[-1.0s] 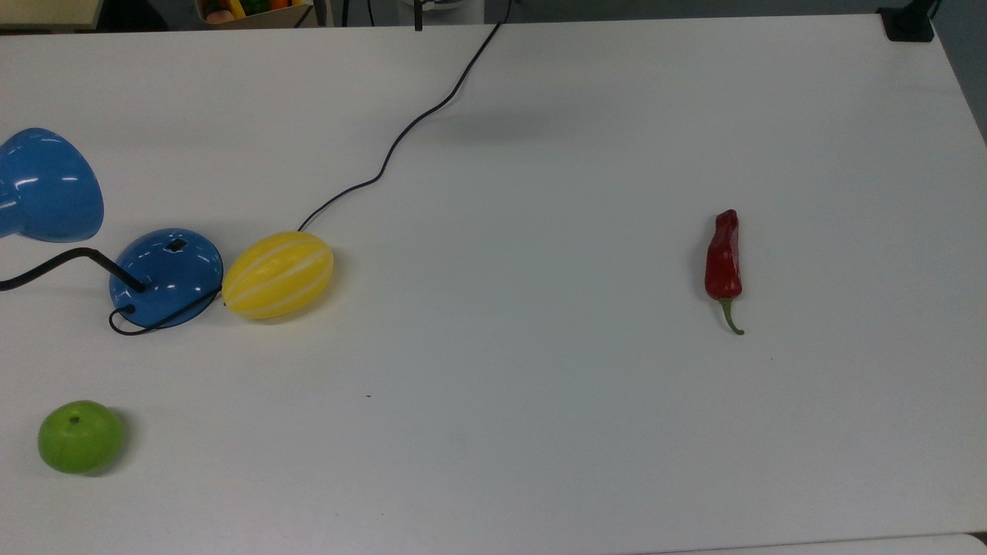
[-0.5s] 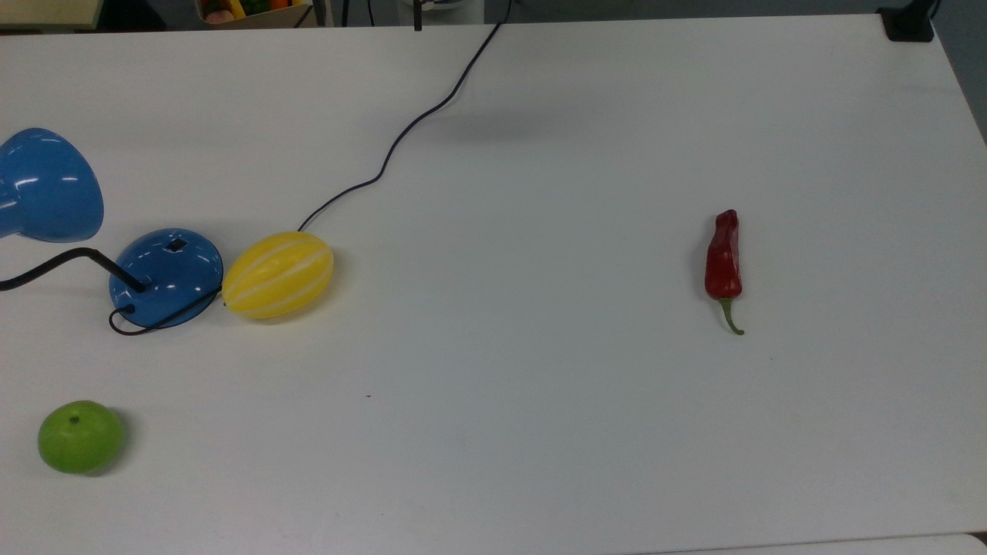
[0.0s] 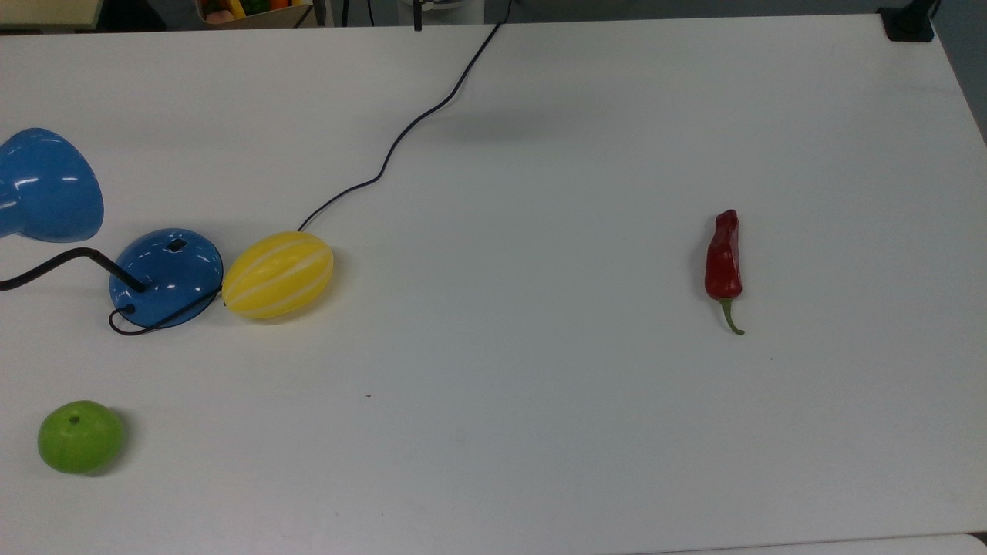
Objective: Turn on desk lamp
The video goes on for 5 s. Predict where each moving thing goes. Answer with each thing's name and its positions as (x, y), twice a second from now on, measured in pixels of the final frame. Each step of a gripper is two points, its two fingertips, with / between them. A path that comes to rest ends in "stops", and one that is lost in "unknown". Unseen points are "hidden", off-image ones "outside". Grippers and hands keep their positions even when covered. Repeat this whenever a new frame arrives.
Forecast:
gripper: (326, 18)/(413, 22) (351, 27)/(391, 29) (370, 29)/(371, 29) (327, 62)/(328, 62) (282, 121)/(283, 121) (233, 167)/(234, 168) (209, 196)/(210, 197) (190, 212)/(190, 212) (172, 225)/(173, 225) (167, 241)/(167, 241) (167, 242)/(168, 242)

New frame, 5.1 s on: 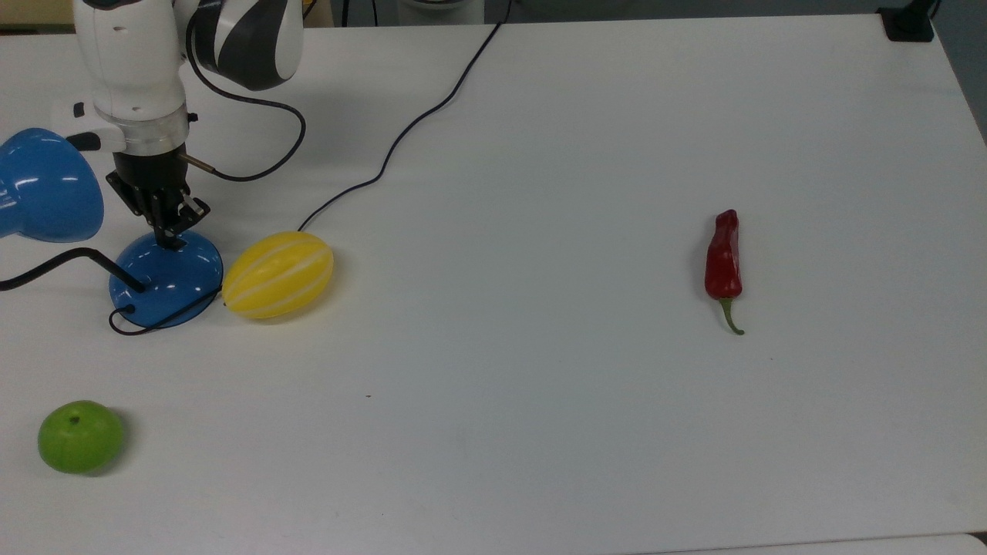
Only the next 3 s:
gripper: (168, 242)/(169, 243) (168, 245)/(168, 245) (168, 248)/(168, 248) (171, 247)/(171, 247) (264, 189)/(265, 190) (367, 93)/(367, 94) (376, 48)/(382, 48)

